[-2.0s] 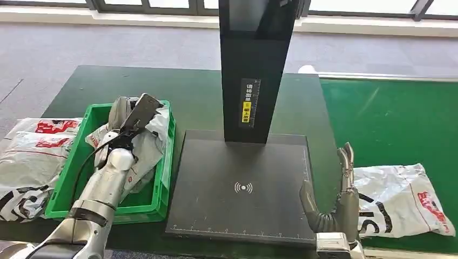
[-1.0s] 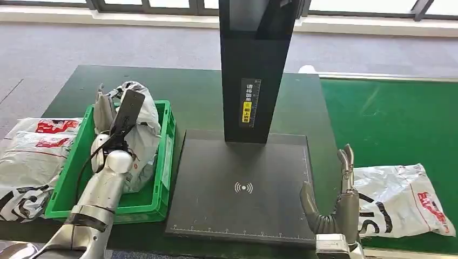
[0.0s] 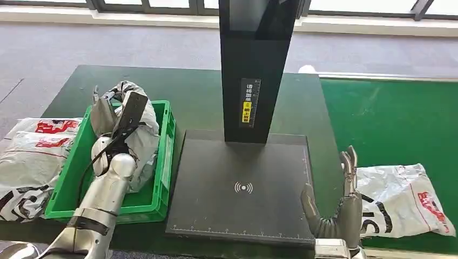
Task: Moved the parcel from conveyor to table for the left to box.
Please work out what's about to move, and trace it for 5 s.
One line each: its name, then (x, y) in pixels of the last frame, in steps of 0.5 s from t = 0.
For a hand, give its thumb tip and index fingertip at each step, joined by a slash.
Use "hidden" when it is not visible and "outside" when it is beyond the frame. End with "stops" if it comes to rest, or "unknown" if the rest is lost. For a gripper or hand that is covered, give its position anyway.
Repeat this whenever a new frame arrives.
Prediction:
crumpled white mailer bag: (128, 137) (128, 137) (127, 137) (122, 135) (116, 132) (110, 129) (122, 135) (134, 141) stops
left robot hand: (125, 95)/(114, 92) (124, 97)/(113, 95) (124, 99)/(113, 96) (111, 97)/(102, 95) (94, 94)/(87, 94) (77, 92)/(72, 92) (65, 89)/(37, 83) (52, 87)/(1, 73) (94, 101)/(73, 85) (124, 124)/(118, 100) (141, 143)/(130, 122)
right robot hand: (307, 185)/(342, 152) (309, 185)/(344, 152) (310, 184)/(346, 152) (311, 183)/(347, 151) (313, 182)/(350, 151) (314, 181)/(352, 151) (314, 180)/(351, 150) (313, 180)/(350, 150) (317, 180)/(351, 151) (334, 182)/(362, 156) (361, 194)/(382, 167)

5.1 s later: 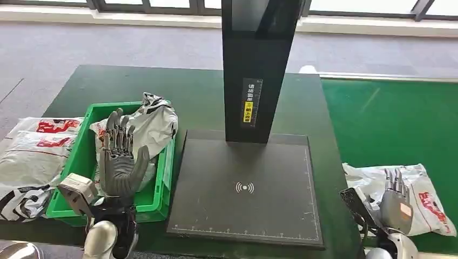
white parcel with black SF logo: (396, 200) (398, 201) (394, 203) (395, 206) (393, 205) (390, 200) (386, 188) (383, 169) (377, 153) (368, 145) (297, 167)
left robot hand: (145, 147)/(132, 126) (153, 155)/(140, 131) (156, 158)/(145, 135) (158, 158)/(147, 135) (158, 157)/(147, 134) (158, 158)/(147, 135) (159, 159)/(147, 135) (159, 156)/(147, 134) (159, 154)/(147, 131) stops
right robot hand: (366, 197)/(386, 170) (392, 206)/(410, 187) (417, 230)/(436, 209) (417, 231)/(435, 212) (410, 223)/(422, 212) (402, 215)/(411, 207) (395, 204)/(405, 194) (396, 189)/(403, 180) (397, 187)/(410, 180) (397, 192)/(415, 183) (327, 178)/(336, 170)

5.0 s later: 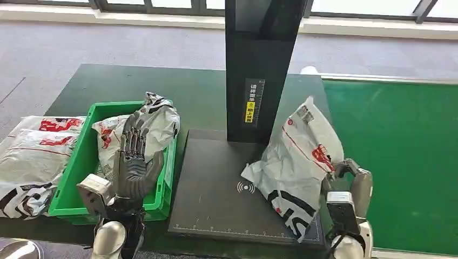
white parcel with black SF logo: (297, 167) (278, 176) (254, 184) (238, 187) (225, 188) stops
left robot hand: (160, 152)/(147, 129) (160, 152)/(147, 129) (163, 157)/(152, 134) (166, 161)/(154, 138) (167, 164)/(156, 141) (158, 167)/(155, 144) (177, 177)/(172, 152) (200, 171)/(192, 140) (215, 188)/(214, 155) (230, 204)/(236, 171) (231, 202)/(236, 177)
right robot hand: (327, 178)/(336, 170) (314, 182)/(322, 175) (292, 190)/(296, 183) (287, 195)/(289, 179) (290, 197)/(291, 170) (301, 191)/(303, 161) (301, 192)/(303, 154) (308, 176)/(323, 139) (303, 173)/(323, 137) (298, 169)/(323, 135) (297, 167)/(326, 135)

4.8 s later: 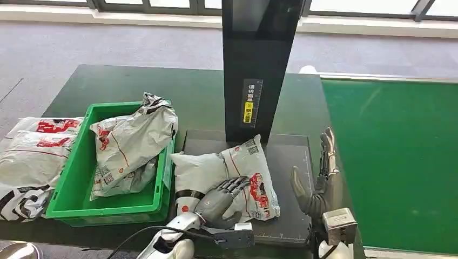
white parcel with black SF logo: (224, 186) (223, 186) (221, 187) (221, 187) (221, 187) (221, 187) (221, 186) (222, 185) (223, 183) (217, 184) (212, 187)
left robot hand: (239, 214)/(249, 181) (219, 184)/(218, 170) (199, 153)/(186, 159) (202, 158)/(190, 162) (204, 164)/(195, 166) (211, 172)/(204, 170) (237, 192)/(235, 175) (259, 209)/(261, 182) (260, 214)/(262, 192) (255, 211)/(255, 195) (253, 208)/(251, 195)
right robot hand: (295, 167)/(323, 134) (301, 166)/(331, 135) (308, 165)/(340, 135) (306, 162)/(338, 132) (305, 160)/(336, 129) (303, 158)/(333, 127) (300, 159)/(329, 128) (296, 157)/(324, 126) (294, 149)/(322, 120) (297, 145)/(325, 119) (297, 145)/(325, 119)

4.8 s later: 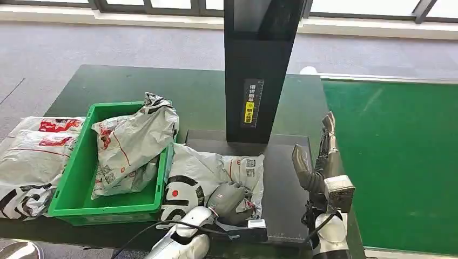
white parcel with black SF logo: (213, 187) (212, 187) (212, 187) (211, 187) (191, 181) (170, 175) (164, 176) (157, 177) (147, 173) (122, 150) (111, 140)
left robot hand: (253, 208)/(251, 195) (253, 209)/(251, 195) (252, 209)/(250, 195) (251, 210)/(250, 195) (215, 191)/(206, 180) (179, 172)/(162, 164) (171, 172)/(154, 164) (163, 172)/(146, 163) (146, 162)/(129, 154) (90, 107)/(74, 111) (65, 85)/(50, 95)
right robot hand: (297, 145)/(325, 119) (297, 145)/(325, 119) (297, 146)/(325, 119) (297, 146)/(325, 119) (298, 149)/(326, 122) (298, 152)/(326, 126) (300, 153)/(328, 127) (301, 154)/(329, 128) (304, 156)/(333, 131) (314, 164)/(345, 138) (320, 170)/(352, 142)

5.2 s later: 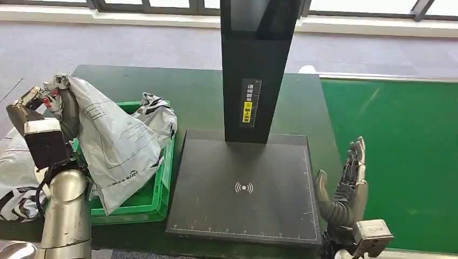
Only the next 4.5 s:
white parcel with black SF logo: (110, 140) (108, 141) (105, 143) (87, 143) (77, 144) (98, 147) (119, 150) (129, 152) stops
left robot hand: (64, 84)/(49, 96) (61, 87)/(44, 101) (58, 89)/(40, 106) (48, 98)/(26, 114) (46, 106)/(21, 115) (67, 105)/(36, 103) (88, 104)/(52, 90) (80, 106)/(51, 90) (77, 110)/(55, 92) (79, 109)/(62, 90)

